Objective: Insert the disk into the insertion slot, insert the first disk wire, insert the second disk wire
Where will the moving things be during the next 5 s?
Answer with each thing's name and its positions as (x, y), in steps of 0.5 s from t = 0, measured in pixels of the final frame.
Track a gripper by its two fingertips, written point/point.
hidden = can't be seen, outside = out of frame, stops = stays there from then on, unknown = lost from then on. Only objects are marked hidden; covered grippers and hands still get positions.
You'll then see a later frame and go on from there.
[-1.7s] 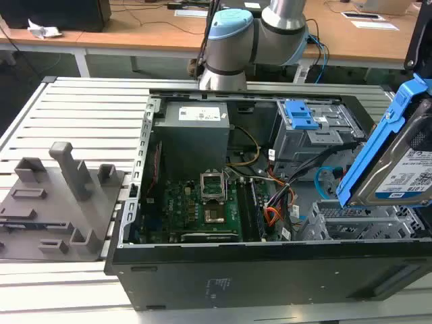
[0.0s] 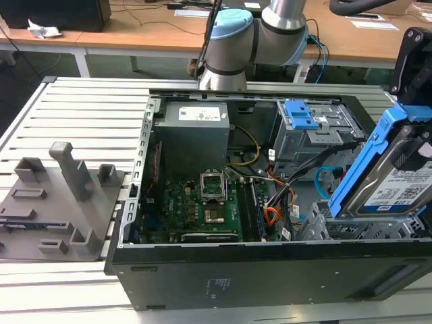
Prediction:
hard disk in blue caddy: (402, 166) (399, 170) (396, 173) (393, 177) (393, 174) (391, 170) (386, 164) (383, 165) (381, 168) stops
gripper: (389, 143)/(403, 163) (386, 148)/(399, 168) (383, 152)/(396, 171) (380, 156)/(392, 175) (382, 155)/(394, 174) (377, 147)/(389, 165) (372, 143)/(383, 160) (371, 145)/(382, 162) (369, 148)/(380, 165) (367, 150)/(378, 168) (372, 151)/(383, 168)

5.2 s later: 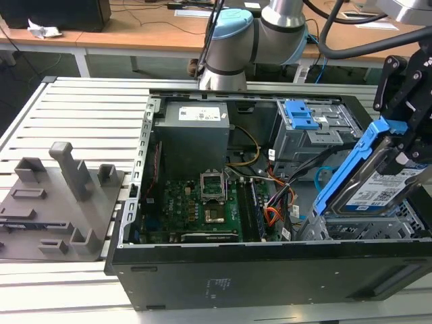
hard disk in blue caddy: (381, 172) (380, 175) (379, 179) (378, 182) (378, 186) (371, 195) (363, 205) (355, 215) (347, 225) stops
gripper: (375, 151)/(386, 168) (379, 151)/(390, 167) (379, 153)/(390, 170) (375, 159)/(385, 175) (370, 165)/(380, 182) (365, 172)/(375, 188) (365, 172)/(375, 188) (364, 169)/(376, 190) (367, 176)/(372, 184) (369, 180)/(370, 180) (374, 179)/(375, 179)

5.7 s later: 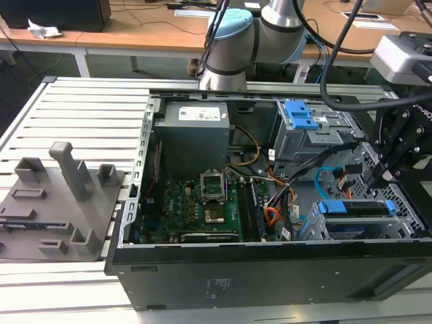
gripper: (373, 182)/(373, 182) (371, 185)/(372, 185) (370, 187)/(370, 188) (368, 190)/(368, 191) (370, 191)/(370, 191) (370, 193)/(370, 194) (370, 194)/(370, 194) (370, 194)/(370, 194) (369, 193)/(370, 196) (366, 187)/(372, 199) (356, 170)/(362, 181)

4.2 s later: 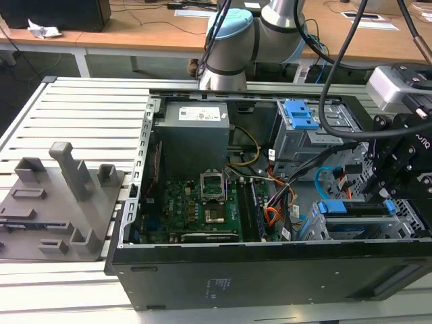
gripper: (368, 191)/(371, 198) (363, 181)/(369, 193) (356, 168)/(362, 179) (351, 160)/(357, 170) (349, 163)/(354, 173) (351, 161)/(356, 171) (348, 160)/(353, 170) (348, 162)/(353, 172) (349, 165)/(352, 169) (350, 166)/(351, 169) (353, 167)/(355, 170)

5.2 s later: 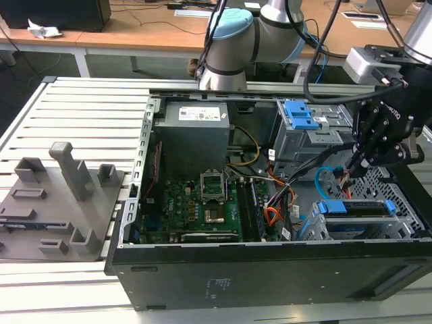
multicoloured power wire with black connector: (348, 178) (349, 182) (350, 184) (352, 186) (353, 188) (355, 190) (356, 191) (357, 193) stops
gripper: (354, 168)/(355, 171) (356, 173)/(358, 176) (357, 175)/(359, 178) (359, 177)/(360, 181) (359, 180)/(360, 183) (359, 184)/(361, 187) (363, 190)/(365, 194) (366, 192)/(368, 195) (367, 193)/(369, 197) (368, 195)/(370, 199) (369, 197)/(371, 200)

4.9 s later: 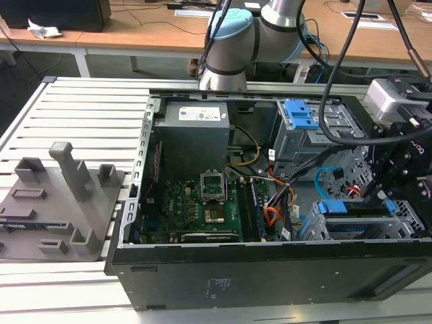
gripper: (368, 196)/(370, 200) (369, 197)/(371, 201) (368, 196)/(371, 202) (371, 188)/(378, 199) (378, 179)/(385, 191) (379, 181)/(384, 189) (382, 184)/(382, 185) (382, 184)/(382, 185) (376, 184)/(376, 185) (366, 185)/(366, 185) (366, 185)/(366, 185)

